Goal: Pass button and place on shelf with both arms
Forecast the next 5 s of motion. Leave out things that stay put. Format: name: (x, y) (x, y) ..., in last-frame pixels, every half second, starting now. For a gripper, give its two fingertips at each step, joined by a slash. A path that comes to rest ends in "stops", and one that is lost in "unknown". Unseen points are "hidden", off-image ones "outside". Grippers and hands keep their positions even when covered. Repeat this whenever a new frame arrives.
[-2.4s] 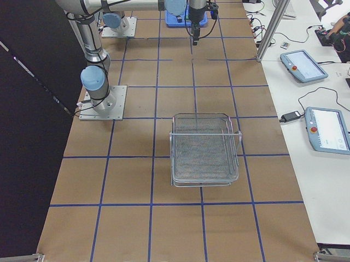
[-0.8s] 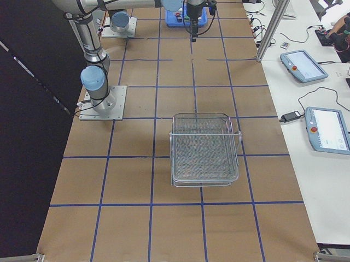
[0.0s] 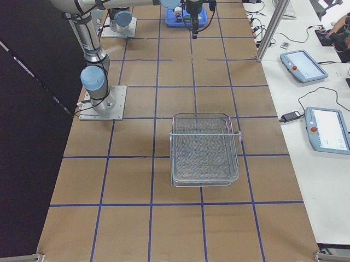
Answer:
left gripper: (175, 14)/(182, 14) (176, 17)/(182, 17) (176, 17)/(182, 17) (177, 17)/(181, 16) (178, 13)/(183, 12) (180, 10)/(184, 9) (181, 9)/(185, 9) (181, 11)/(185, 11) (181, 12)/(185, 12) (179, 13)/(184, 13) (178, 14)/(183, 14)
right gripper: (195, 39)/(195, 37) (196, 40)/(196, 38) (197, 41)/(197, 38) (198, 41)/(198, 39) (199, 41)/(199, 38) (203, 49)/(203, 46) (205, 54)/(205, 50) (200, 44)/(201, 40) (196, 35)/(196, 29) (193, 28)/(193, 22) (188, 26)/(188, 19)

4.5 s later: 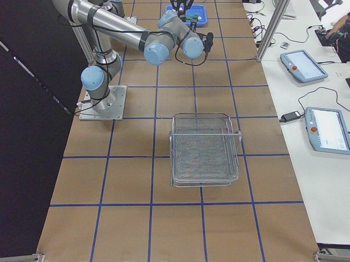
red push button: (183, 16) hidden hidden hidden hidden hidden hidden (185, 41) (190, 65) (195, 88) (201, 113)
right gripper: (193, 28)/(193, 22) (188, 26)/(188, 19) (183, 25)/(183, 19) (182, 24)/(182, 19) (181, 23)/(181, 19) (181, 25)/(181, 21) (183, 35)/(183, 31) (185, 44)/(185, 41) (190, 67)/(190, 64) (195, 89)/(195, 86) (201, 114)/(202, 112)

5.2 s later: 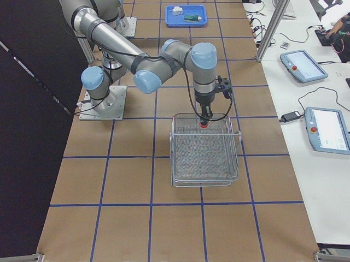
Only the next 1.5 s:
red push button: (204, 123) (201, 132) (199, 136) (197, 138)
right gripper: (204, 124)/(205, 121) (206, 128)/(208, 124) (207, 114)/(208, 110) (207, 93)/(208, 89)

